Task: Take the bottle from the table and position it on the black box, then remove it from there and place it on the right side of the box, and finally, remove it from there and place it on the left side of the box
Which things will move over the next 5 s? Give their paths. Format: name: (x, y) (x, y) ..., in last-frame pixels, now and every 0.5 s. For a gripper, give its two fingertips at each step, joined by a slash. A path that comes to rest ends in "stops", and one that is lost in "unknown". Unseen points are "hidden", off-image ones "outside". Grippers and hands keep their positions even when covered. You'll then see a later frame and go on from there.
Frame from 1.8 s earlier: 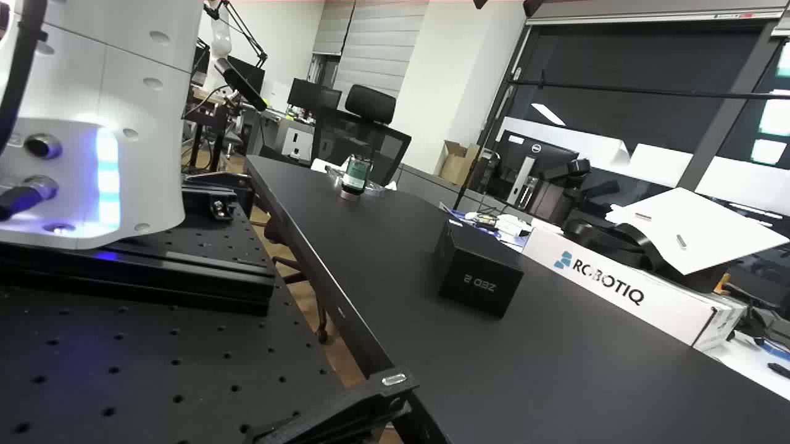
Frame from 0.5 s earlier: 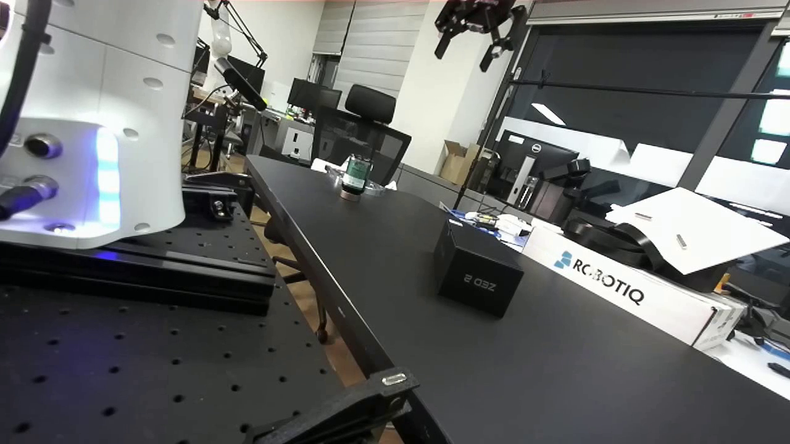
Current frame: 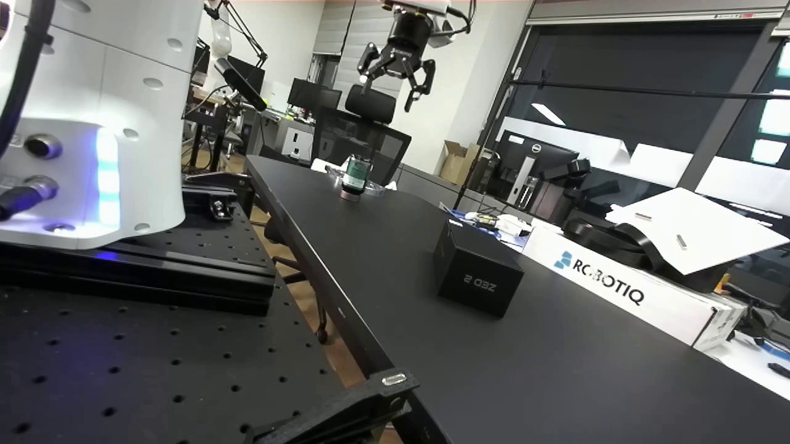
gripper: (406, 110)/(367, 98) (376, 134)/(337, 122) (368, 144)/(333, 134) (373, 145)/(342, 136) (379, 146)/(347, 138) stops

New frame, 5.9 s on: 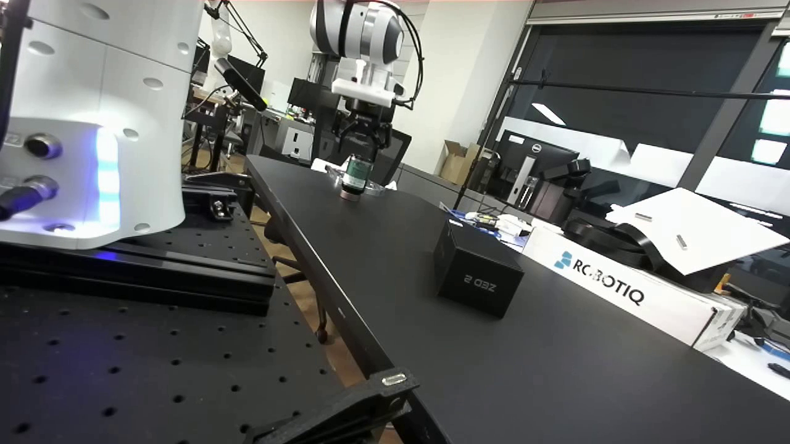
bottle with green label: (355, 176) (353, 176) (355, 169) (367, 152) (386, 140) (419, 150) (449, 162) (471, 174) (488, 182) (490, 189) (491, 197)
gripper: (374, 161)/(343, 152) (369, 164)/(346, 158) (368, 162)/(346, 157) (382, 138)/(360, 133) (402, 127)/(379, 122) (435, 138)/(411, 132) (473, 150)/(445, 144) (494, 162)/(464, 154) (512, 170)/(479, 160) (527, 180)/(492, 168) (522, 187)/(487, 176)

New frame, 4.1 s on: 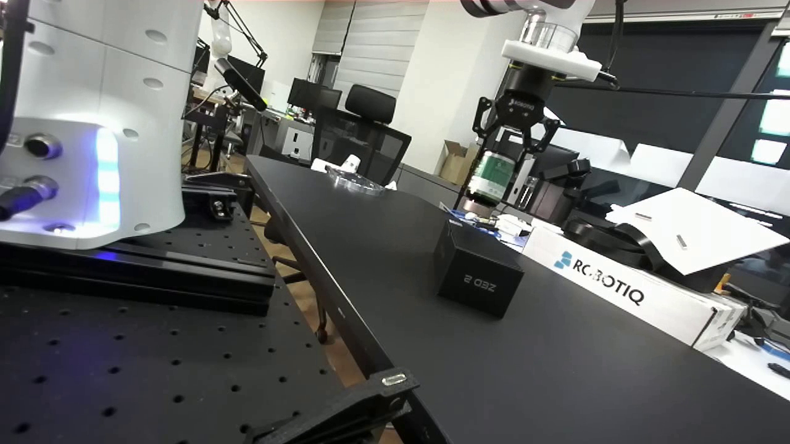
bottle with green label: (490, 183) (490, 190) (491, 198) (491, 205) (491, 205) (491, 205) (491, 205) (491, 205) (499, 204) (513, 204) (528, 204)
gripper: (514, 171)/(481, 160) (527, 181)/(492, 169) (522, 188)/(487, 176) (536, 177)/(488, 162) (536, 159)/(487, 142) (536, 159)/(487, 142) (537, 163)/(488, 147) (534, 176)/(484, 160) (525, 190)/(477, 174) (518, 197)/(483, 187) (548, 194)/(511, 184)

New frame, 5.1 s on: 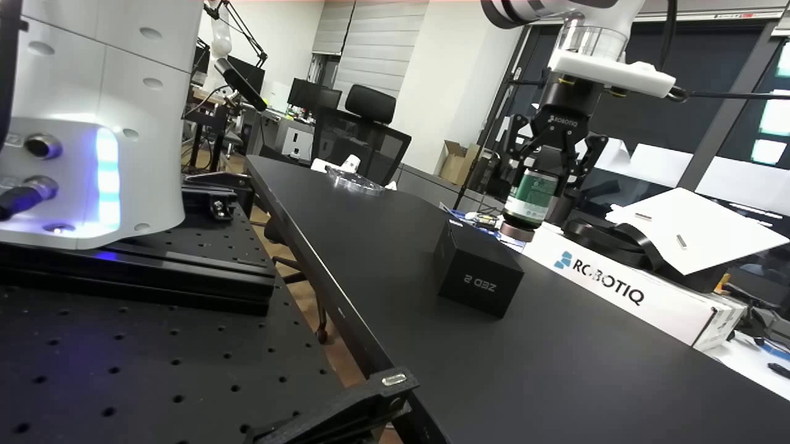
bottle with green label: (530, 203) (558, 243) (580, 279) (581, 297) (581, 297) (581, 297) (581, 297) (581, 297) (581, 297) (585, 292) (597, 224)
gripper: (555, 195)/(517, 185) (599, 225)/(556, 213) (610, 279)/(565, 264) (625, 288)/(567, 268) (663, 230)/(597, 213) (688, 170)/(617, 158) (660, 214)/(592, 197) (631, 265)/(568, 245) (625, 279)/(563, 259) (619, 279)/(574, 266) (633, 210)/(588, 203)

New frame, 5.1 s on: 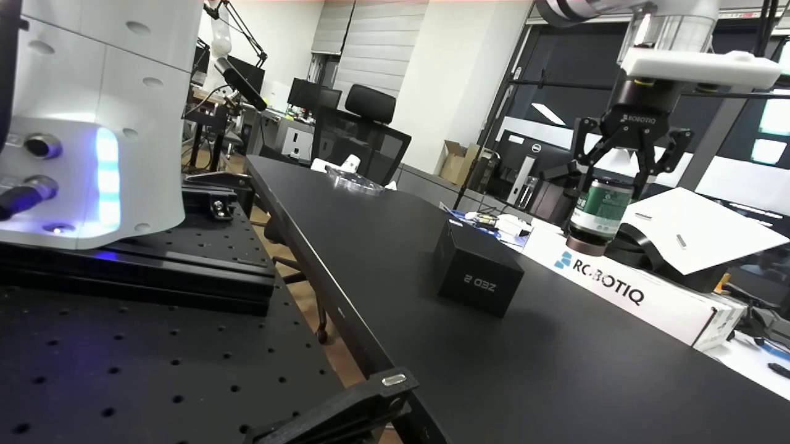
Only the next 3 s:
bottle with green label: (599, 215) (533, 200) (466, 186) (412, 179) (402, 203) (396, 220) (396, 220)
gripper: (631, 198)/(586, 192) (559, 144)/(521, 138) (479, 142)/(445, 132) (437, 169)/(403, 157) (427, 203)/(393, 191) (426, 205)/(389, 193) (446, 165)/(401, 151)

